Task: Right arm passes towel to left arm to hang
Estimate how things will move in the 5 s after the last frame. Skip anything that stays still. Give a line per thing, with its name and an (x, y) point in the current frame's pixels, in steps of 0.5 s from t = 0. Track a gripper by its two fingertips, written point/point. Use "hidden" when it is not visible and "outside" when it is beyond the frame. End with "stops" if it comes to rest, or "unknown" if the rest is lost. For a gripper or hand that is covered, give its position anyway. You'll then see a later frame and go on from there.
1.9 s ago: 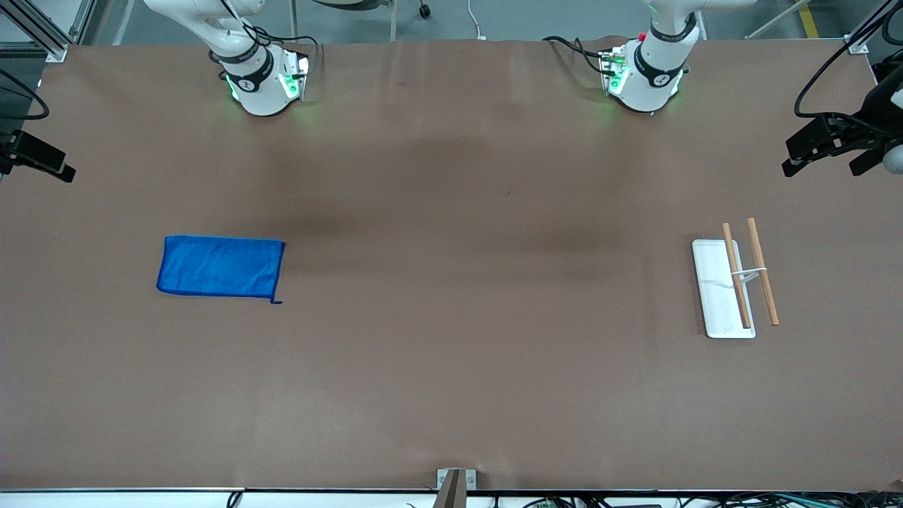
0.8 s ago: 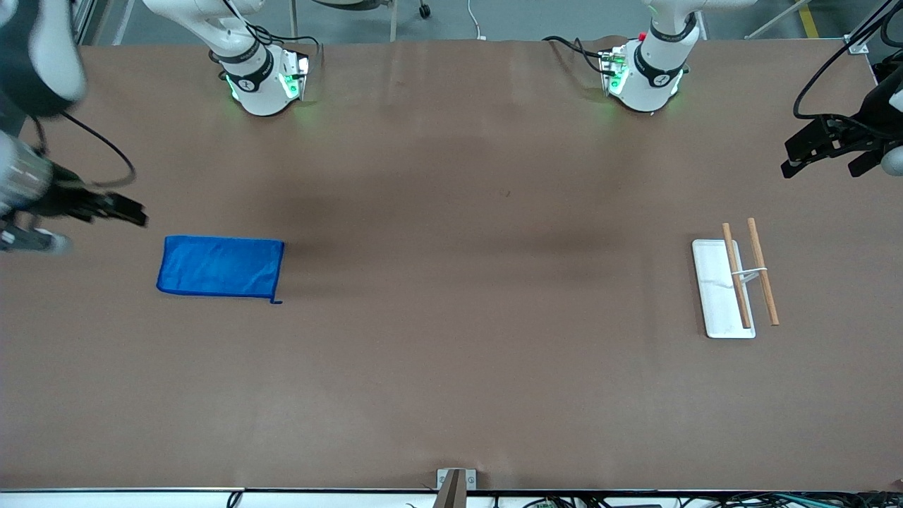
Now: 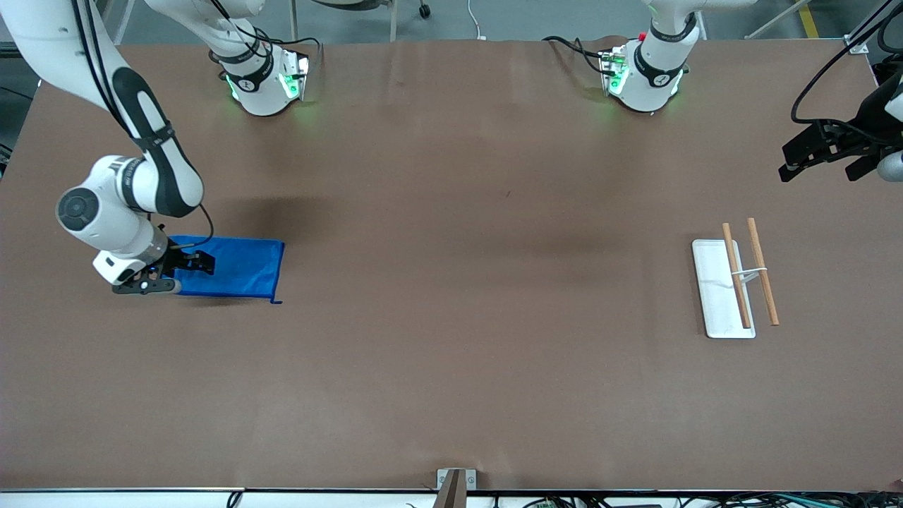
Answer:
blue towel: (222, 267) (222, 267) (223, 269) (224, 269) (254, 265) (341, 253) (443, 221) (521, 169) (551, 137) (557, 127) (562, 119)
robot's left gripper: (785, 176)/(846, 175) (784, 178)/(845, 177) (784, 178)/(844, 177) (784, 178)/(845, 177) (785, 178)/(847, 177) (786, 175)/(849, 174) (733, 163)/(791, 170) (691, 138)/(721, 162) (665, 127)/(666, 158) (625, 114)/(616, 143) (593, 122)/(585, 146)
robot's right gripper: (171, 273)/(208, 271) (185, 270)/(218, 268) (197, 270)/(210, 269) (205, 267)/(207, 267) (208, 261)/(210, 261) (326, 248)/(328, 248) (442, 217)/(444, 217) (513, 163)/(515, 162) (548, 129)/(548, 127) (561, 113)/(561, 112) (566, 106)/(566, 105)

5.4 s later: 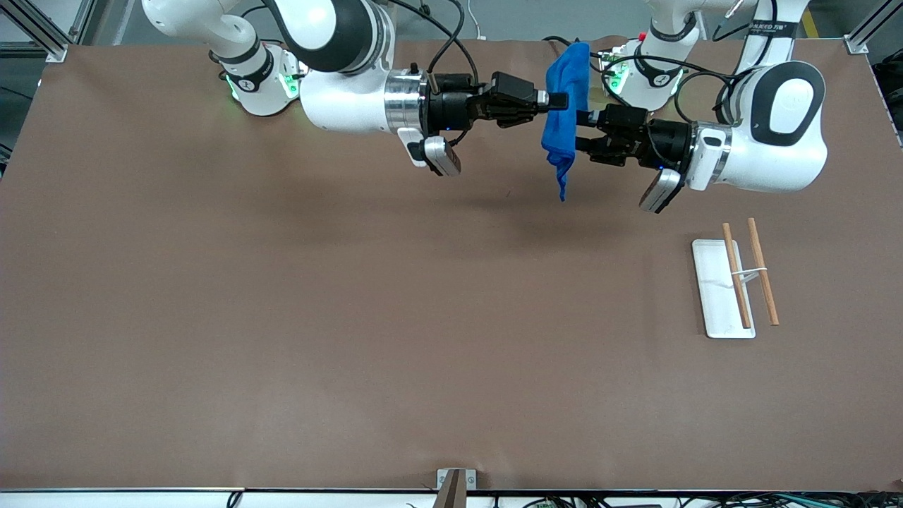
blue towel: (566, 113) (565, 117) (564, 121) (569, 129) (630, 182) (691, 235) (745, 259) (762, 262) (756, 263) (739, 268) (736, 268)
robot's left gripper: (573, 118)/(568, 141) (563, 123)/(562, 132) (567, 128)/(567, 129) (579, 133)/(579, 134) (634, 173)/(634, 174) (724, 230)/(725, 231) (786, 240)/(787, 240) (827, 240)/(828, 240) (830, 239)/(835, 241) (859, 240)/(895, 250) (836, 228)/(890, 235)
robot's right gripper: (569, 102)/(569, 101) (570, 101)/(570, 99) (570, 101)/(570, 99) (562, 117)/(564, 108) (515, 168)/(525, 142) (444, 221)/(462, 198) (328, 270)/(352, 251) (198, 263)/(229, 249) (97, 248)/(146, 245) outside/(64, 211) (3, 172)/(62, 184)

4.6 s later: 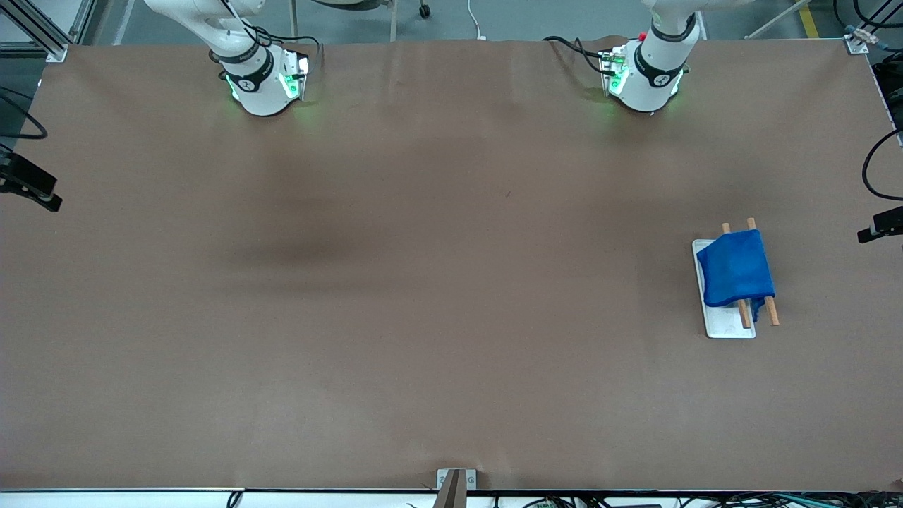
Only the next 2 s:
robot's left gripper: (861, 239)/(901, 250) (829, 223)/(884, 229) (835, 172)/(900, 176) (842, 151)/outside (822, 155)/(885, 156)
robot's right gripper: outside/(58, 207) (4, 172)/(63, 184) (8, 172)/(67, 184) (13, 174)/(71, 185) (14, 174)/(73, 180)

